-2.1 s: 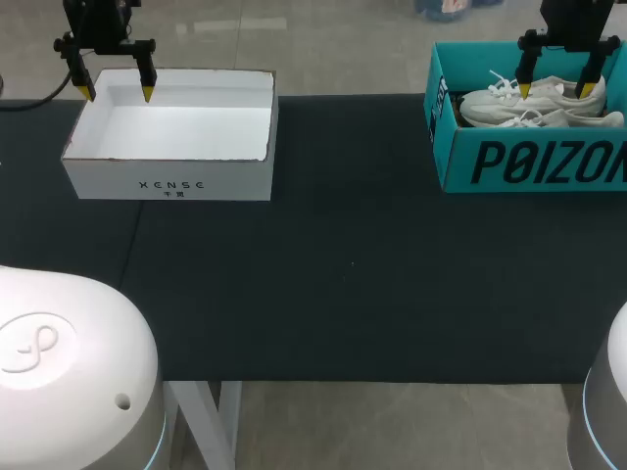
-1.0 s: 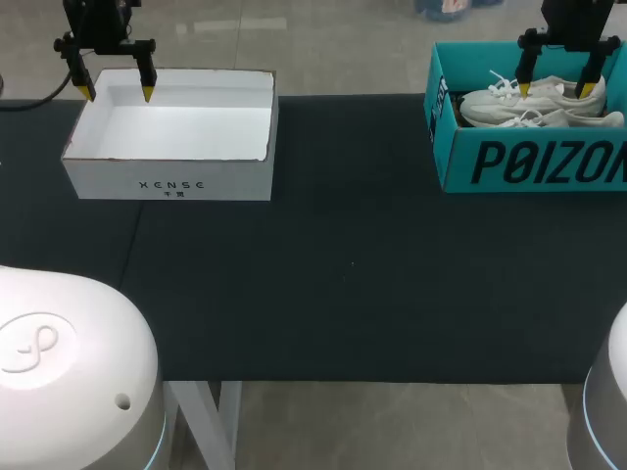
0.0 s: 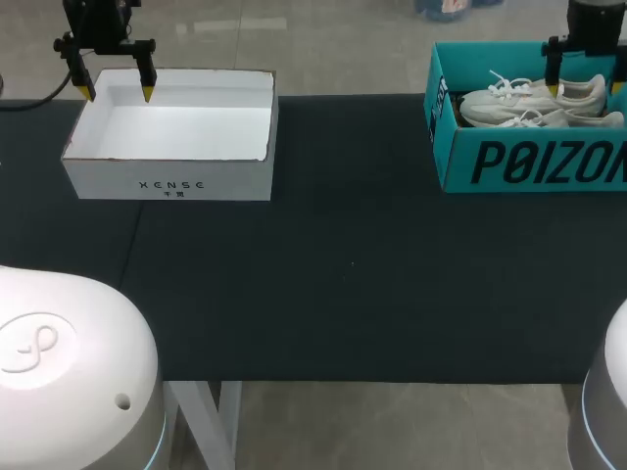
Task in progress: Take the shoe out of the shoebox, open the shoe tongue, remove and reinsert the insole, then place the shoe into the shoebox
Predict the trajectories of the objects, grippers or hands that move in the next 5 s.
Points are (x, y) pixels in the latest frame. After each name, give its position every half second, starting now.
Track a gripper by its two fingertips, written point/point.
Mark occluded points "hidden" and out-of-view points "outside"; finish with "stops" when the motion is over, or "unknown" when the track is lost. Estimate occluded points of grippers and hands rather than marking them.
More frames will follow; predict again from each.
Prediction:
white sneaker: (544, 134) (544, 134) (544, 134) (544, 134) (543, 133) (542, 132) (552, 116) (566, 71) (570, 61) (567, 65) (534, 109)
robot's right gripper: (556, 97)/(606, 94) (583, 107)/outside (585, 115)/outside (588, 128)/outside (591, 138)/outside (608, 141)/(617, 141) (624, 117)/outside outside outside outside outside

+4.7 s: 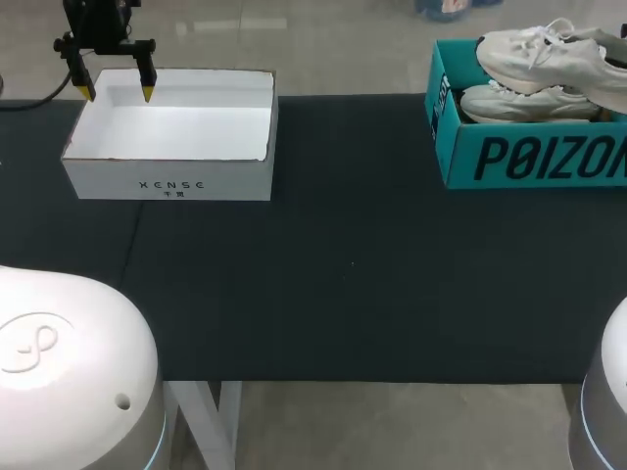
white sneaker: (566, 67) (512, 138) (459, 209) (409, 250) (375, 269) (362, 277) stops
robot's right gripper: outside (609, 141)/(618, 141) (553, 213)/(562, 212) (499, 241)/(507, 239) (460, 257)/(468, 256) (444, 270)/(452, 269) (425, 274)/(455, 267) (415, 273)/(462, 249) (448, 275)/(479, 235) (459, 275)/(477, 234) (468, 266)/(470, 222)

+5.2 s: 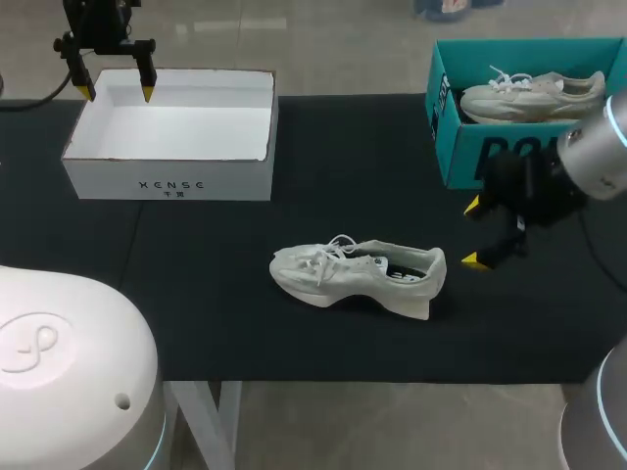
white sneaker: (358, 277) (358, 277) (358, 277) (358, 277) (358, 277) (357, 273) (357, 266) (361, 259) stops
robot's left gripper: (97, 100)/(147, 100) (97, 100)/(147, 100) (97, 100)/(147, 100) (97, 100)/(147, 100) (97, 100)/(147, 100) (97, 100)/(147, 100) (97, 100)/(147, 100) (97, 100)/(147, 100) (97, 100)/(147, 100) (97, 100)/(147, 100) (112, 108)/(161, 105)
robot's right gripper: (468, 264)/(470, 221) (465, 267)/(476, 227) (455, 295)/(468, 256) (437, 304)/(450, 267) (420, 306)/(433, 269) (413, 308)/(425, 272) (415, 291)/(421, 257) (421, 281)/(421, 248) stops

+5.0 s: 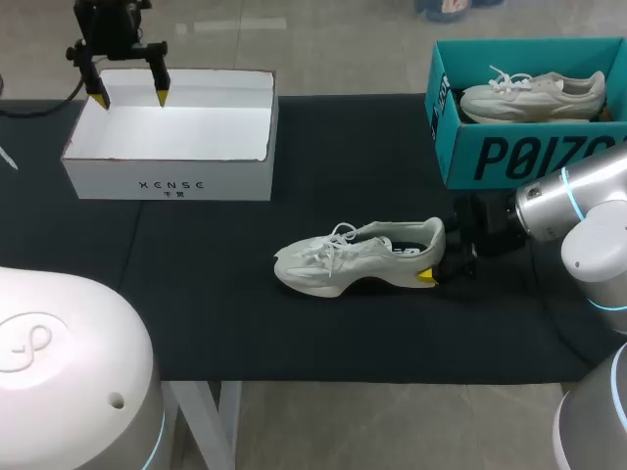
robot's left gripper: (112, 108)/(161, 105) (167, 147)/(217, 143) (230, 188)/(279, 187) (274, 205)/(324, 206) (303, 215)/(352, 217) (329, 222)/(377, 227) (349, 227)/(396, 235) (356, 232)/(402, 242) (348, 240)/(393, 250) (335, 242)/(381, 251) (329, 235)/(376, 242)

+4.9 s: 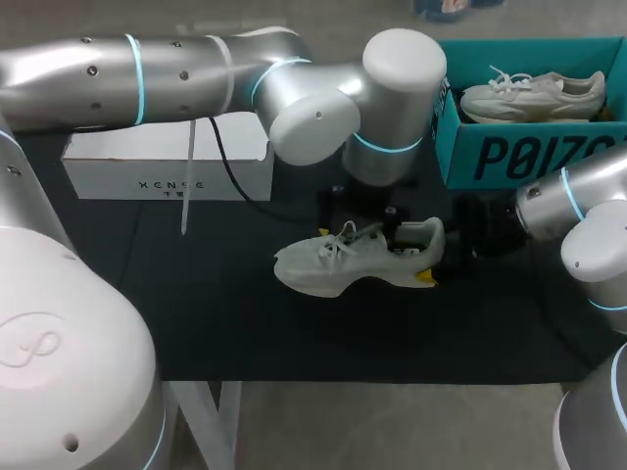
robot's left gripper: (330, 236)/(377, 244) (332, 227)/(380, 234) (360, 231)/(373, 232) (350, 227)/(351, 227) (328, 233)/(330, 233) (302, 236)/(304, 236) (275, 239)/(309, 236) (280, 225)/(326, 223) (281, 197)/(320, 210) (295, 185)/(317, 211) (346, 170)/(347, 186)

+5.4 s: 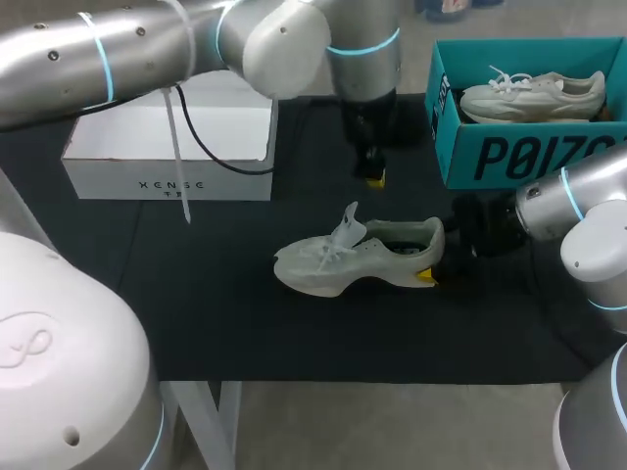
robot's left gripper: (378, 186)/(378, 187) (383, 210)/(383, 210) (390, 219)/(390, 219) (396, 242)/(396, 242) (395, 255)/(395, 255) (388, 271)/(388, 271) (383, 269)/(381, 280) (383, 265)/(382, 274) (383, 271)/(383, 272) (374, 262)/(374, 262) (366, 253)/(366, 253)

